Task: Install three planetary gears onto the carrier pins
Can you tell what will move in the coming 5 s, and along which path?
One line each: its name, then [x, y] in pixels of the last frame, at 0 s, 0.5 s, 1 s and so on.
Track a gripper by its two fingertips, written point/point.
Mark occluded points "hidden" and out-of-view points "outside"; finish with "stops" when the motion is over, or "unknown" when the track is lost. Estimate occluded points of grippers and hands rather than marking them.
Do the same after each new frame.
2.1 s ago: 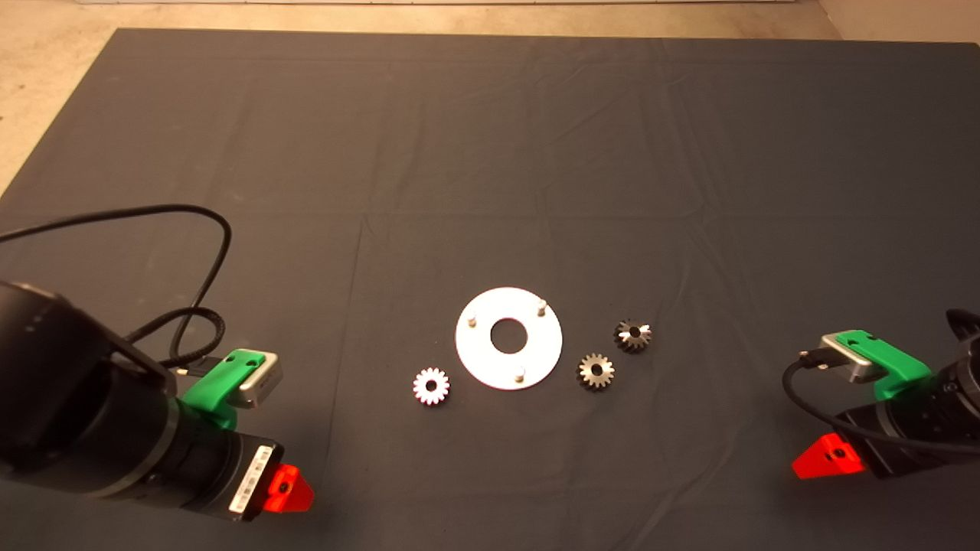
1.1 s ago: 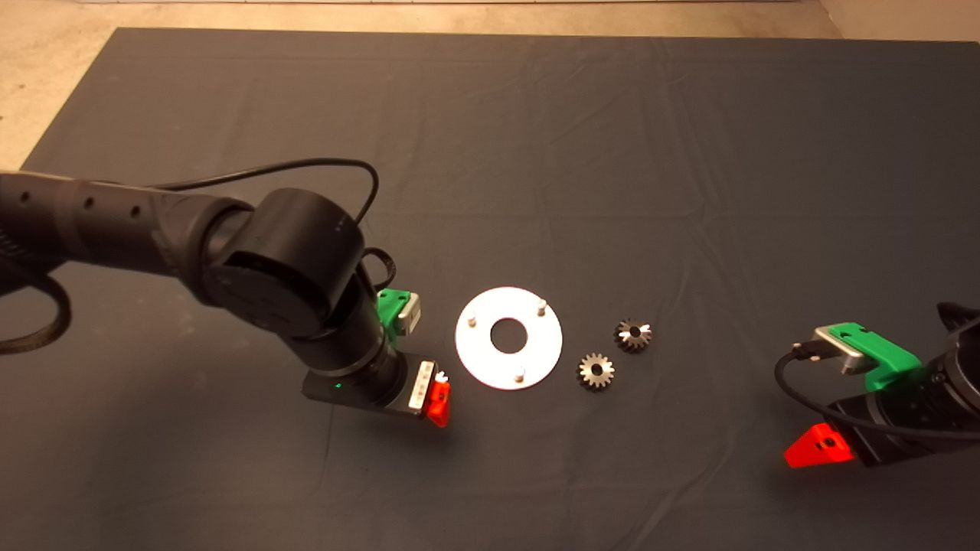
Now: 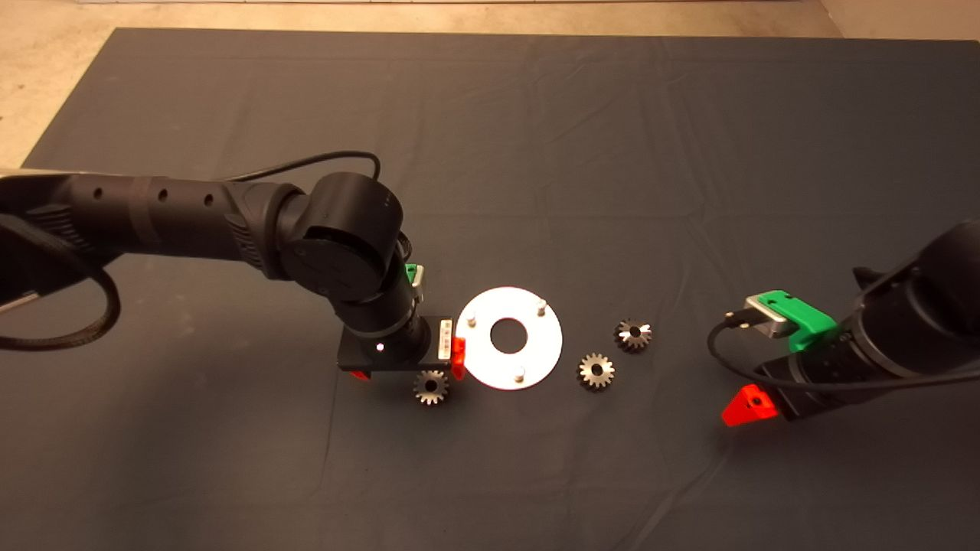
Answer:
robot's left gripper: [376, 381]/[454, 375] [383, 398]/[459, 391] [402, 402]/[477, 398] [410, 391]/[483, 391] [412, 391]/[478, 391] [412, 391]/[470, 390] [411, 390]/[461, 389] [412, 389]/[454, 389] [416, 390]/[451, 390] [424, 393]/[452, 393] [432, 394]/[457, 395]
robot's right gripper: [733, 418]/[803, 397] [709, 412]/[776, 389] stops

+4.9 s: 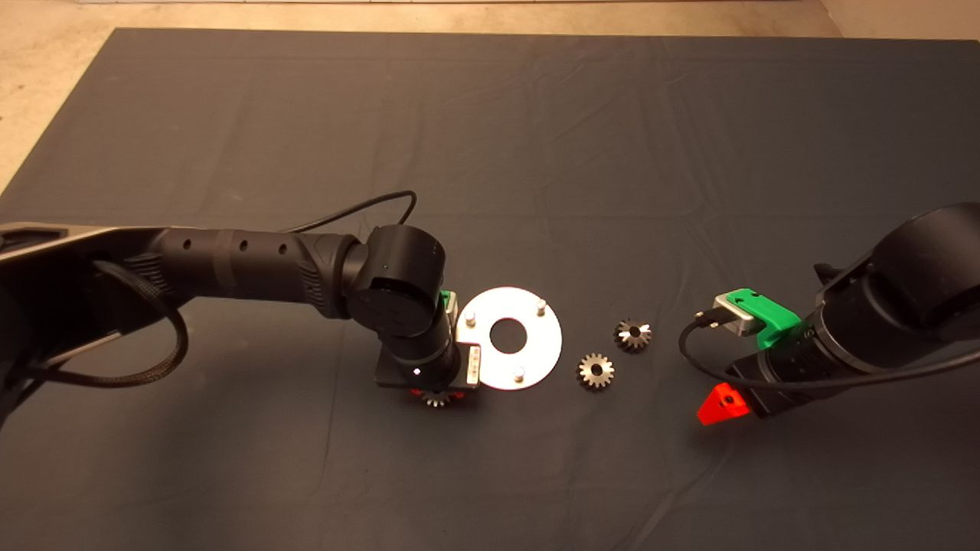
silver toothed gear: [436, 389] [441, 369] [445, 349] [451, 330] [460, 313] [464, 305] [463, 306] [462, 308] [463, 308] stops
robot's left gripper: [430, 394]/[456, 394] [434, 395]/[458, 395] [430, 361]/[455, 360] [446, 332]/[470, 330] [449, 312]/[473, 309] [453, 307]/[476, 304] [454, 309]/[477, 306] [454, 312]/[477, 308] [454, 313]/[477, 309] [455, 313]/[478, 309] [461, 315]/[485, 311]

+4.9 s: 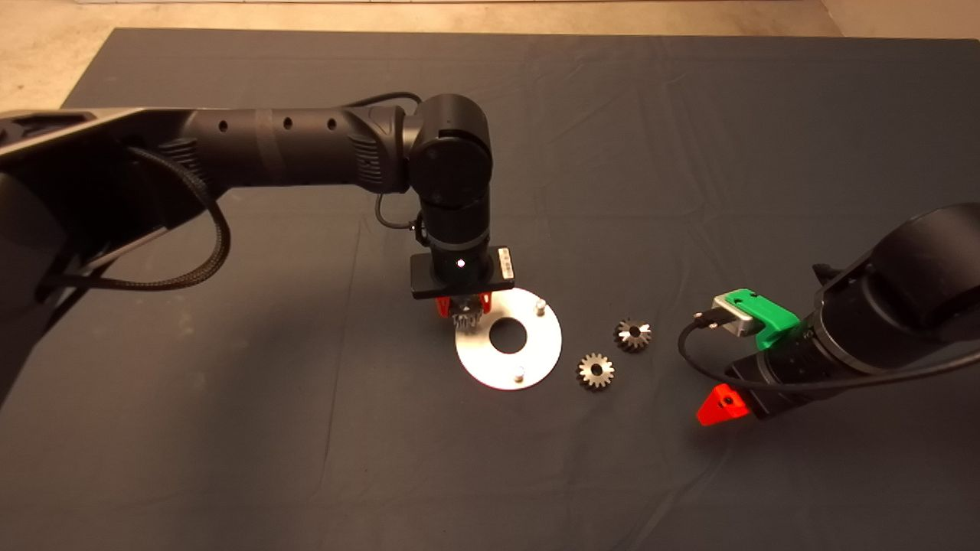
robot's left gripper: [458, 316]/[481, 312] [471, 316]/[494, 312] [469, 315]/[492, 311] [465, 320]/[488, 315] [465, 321]/[488, 317] [458, 318]/[481, 314] [459, 319]/[482, 315] [458, 320]/[484, 315] [458, 321]/[487, 316] [439, 320]/[479, 316] [360, 372]/[415, 373]
robot's right gripper: [707, 417]/[774, 393] [707, 417]/[774, 393] [707, 417]/[774, 393] [707, 417]/[774, 393] [707, 417]/[774, 393] [707, 417]/[773, 393] [707, 417]/[774, 393] [707, 417]/[774, 393] [707, 417]/[774, 393] [706, 416]/[773, 392] [660, 382]/[720, 357]

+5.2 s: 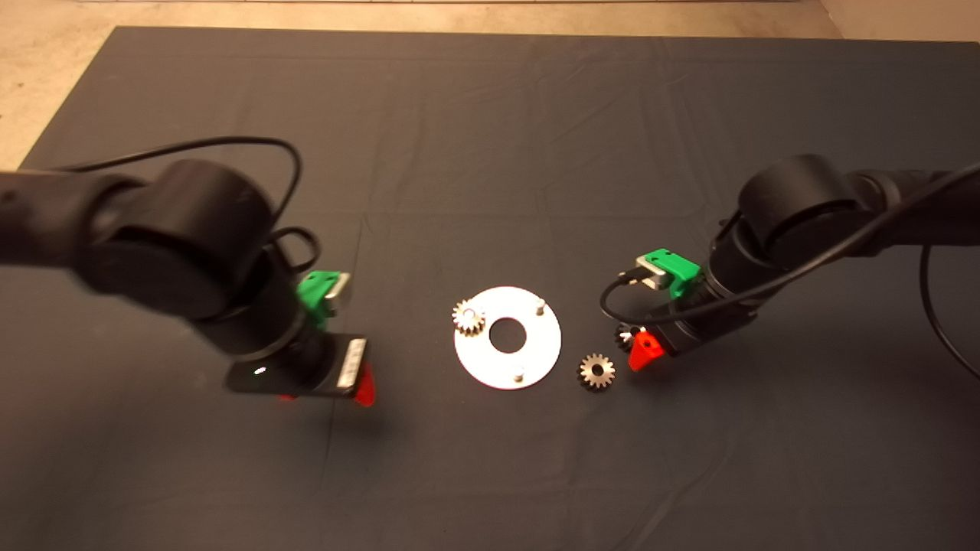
robot's left gripper: [296, 403]/[360, 402] [202, 474]/[276, 469] [175, 502]/[253, 497] [158, 511]/[237, 506] [130, 518]/[210, 515] [105, 529]/[187, 525] [100, 534]/[183, 530] [99, 535]/[181, 532] [93, 538]/[176, 535] [64, 549]/[151, 544] outside
robot's right gripper: [639, 363]/[697, 338] [621, 345]/[677, 320] [618, 344]/[668, 321] [615, 345]/[660, 324] [613, 344]/[651, 326] [610, 343]/[642, 327] [613, 343]/[640, 330] [616, 344]/[639, 333] [617, 344]/[639, 333] [617, 343]/[638, 333] [601, 320]/[622, 309]

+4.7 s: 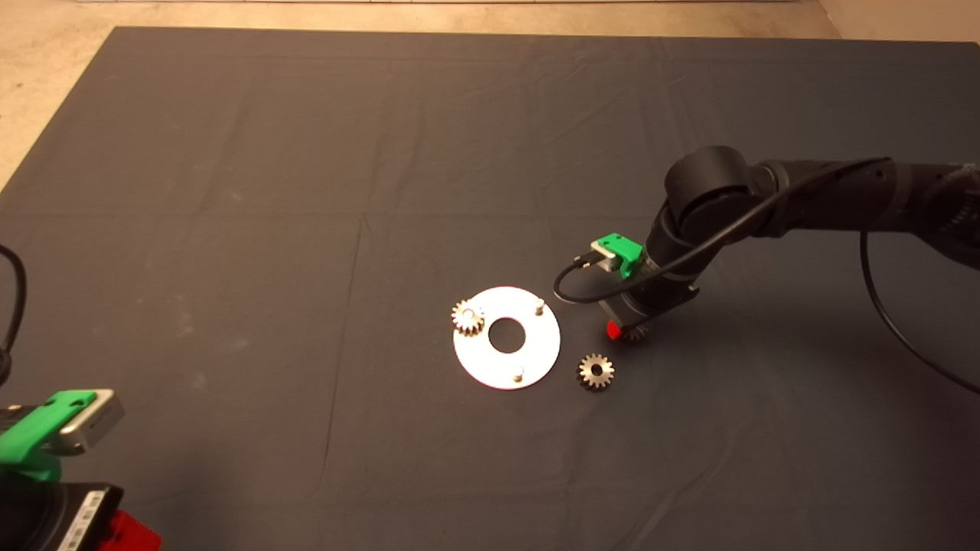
silver toothed gear: [631, 326] [613, 313] [594, 300] [576, 288] [563, 293] [554, 298] [548, 301] stops
robot's right gripper: [615, 337]/[637, 327] [595, 304]/[616, 293] [579, 294]/[601, 283] [565, 293]/[586, 283] [555, 295]/[577, 284] [541, 302]/[563, 290] [534, 305]/[555, 293] stops

